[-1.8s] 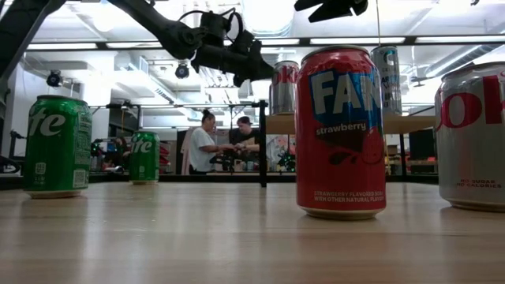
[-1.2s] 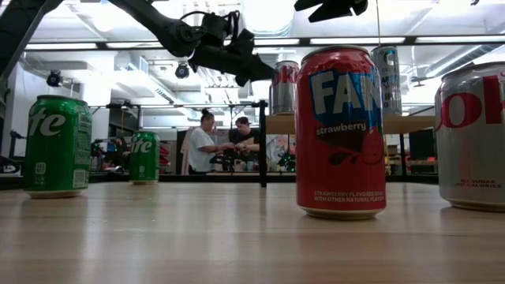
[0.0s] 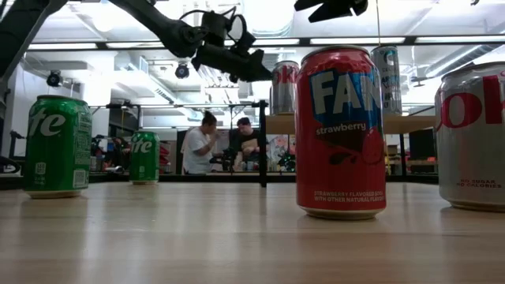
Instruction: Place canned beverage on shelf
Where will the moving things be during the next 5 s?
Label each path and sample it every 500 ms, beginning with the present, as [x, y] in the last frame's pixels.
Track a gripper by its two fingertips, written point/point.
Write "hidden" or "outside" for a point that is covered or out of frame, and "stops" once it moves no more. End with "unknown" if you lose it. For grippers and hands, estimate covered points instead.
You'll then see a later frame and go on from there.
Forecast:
robot's left gripper: [276, 76]/[276, 76] [274, 81]/[274, 81] [271, 80]/[271, 80] [268, 66]/[268, 66] [236, 37]/[236, 37] [226, 43]/[226, 43] stops
robot's right gripper: [296, 9]/[308, 20] [296, 9]/[308, 20] [296, 10]/[309, 21] [295, 8]/[309, 19] [292, 4]/[296, 7] [283, 38]/[283, 38] [281, 68]/[281, 68] [284, 77]/[284, 77] [289, 79]/[289, 79] [292, 81]/[292, 81] [295, 76]/[295, 76]

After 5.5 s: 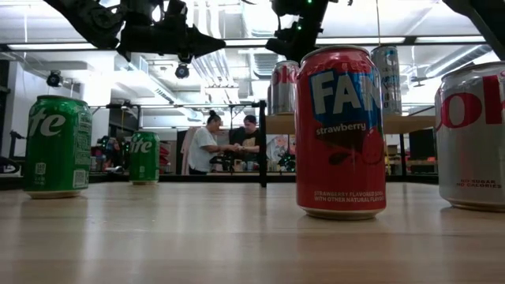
robot's right gripper: [292, 83]/[292, 83] [293, 77]/[293, 77] [283, 74]/[283, 74] [280, 83]/[280, 83] [282, 82]/[282, 82] [282, 82]/[282, 82] [274, 61]/[274, 61] [274, 51]/[274, 51] [300, 59]/[300, 59] [297, 70]/[297, 70] [288, 70]/[288, 70]

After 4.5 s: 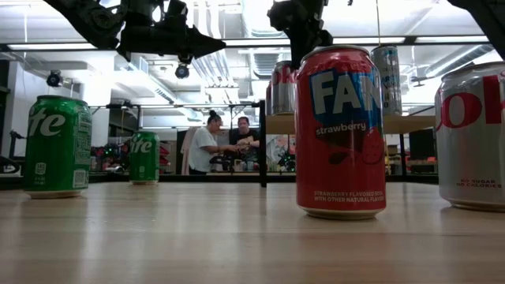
robot's left gripper: [225, 46]/[225, 46] [225, 46]/[225, 46] [225, 46]/[225, 46] [225, 46]/[225, 46] [225, 46]/[225, 46] [225, 46]/[225, 46] [227, 38]/[227, 38] outside outside outside outside
robot's right gripper: [297, 70]/[297, 70] [288, 70]/[288, 70] [286, 71]/[286, 71] [281, 70]/[281, 70] [284, 68]/[284, 68] [290, 77]/[290, 77] [285, 58]/[285, 58] [293, 23]/[293, 23] [348, 25]/[348, 26] [378, 10]/[378, 10] outside

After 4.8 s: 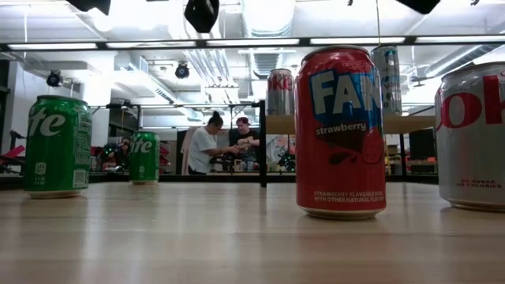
robot's right gripper: outside outside outside outside outside outside outside outside outside [446, 14]/[463, 26] [335, 5]/[347, 20]

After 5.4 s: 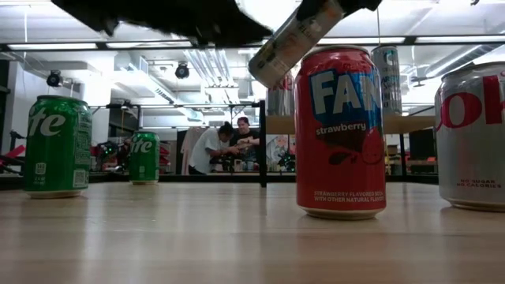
slim white and orange Celsius can: [296, 41] [289, 54] [278, 35] [267, 16] [253, 7] [246, 1] [248, 0] [271, 0] [335, 2] [391, 7] [416, 12]
robot's left gripper: [261, 40]/[270, 36] [271, 57]/[287, 70] [279, 62]/[292, 71] [278, 30]/[290, 23] outside outside outside outside outside outside outside
robot's right gripper: [303, 21]/[316, 32] [294, 31]/[307, 40] [288, 26]/[303, 39] outside outside outside outside outside outside outside [395, 10]/[403, 19]

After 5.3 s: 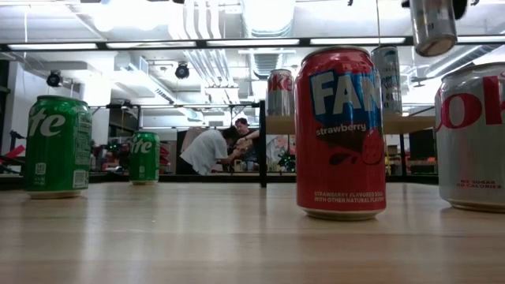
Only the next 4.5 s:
slim white and orange Celsius can: [432, 16] [383, 16] [343, 12] [315, 8] [312, 14] [305, 30] [305, 27] [305, 22] [305, 19] [305, 18]
robot's left gripper: outside outside [313, 13]/outside [317, 5]/outside [310, 27]/[321, 18] [299, 46]/[312, 42] [300, 43]/[313, 39] [300, 37]/[314, 31] [302, 30]/[316, 23] [301, 29]/[317, 20]
robot's right gripper: outside/[391, 8] outside outside outside outside outside outside outside outside outside

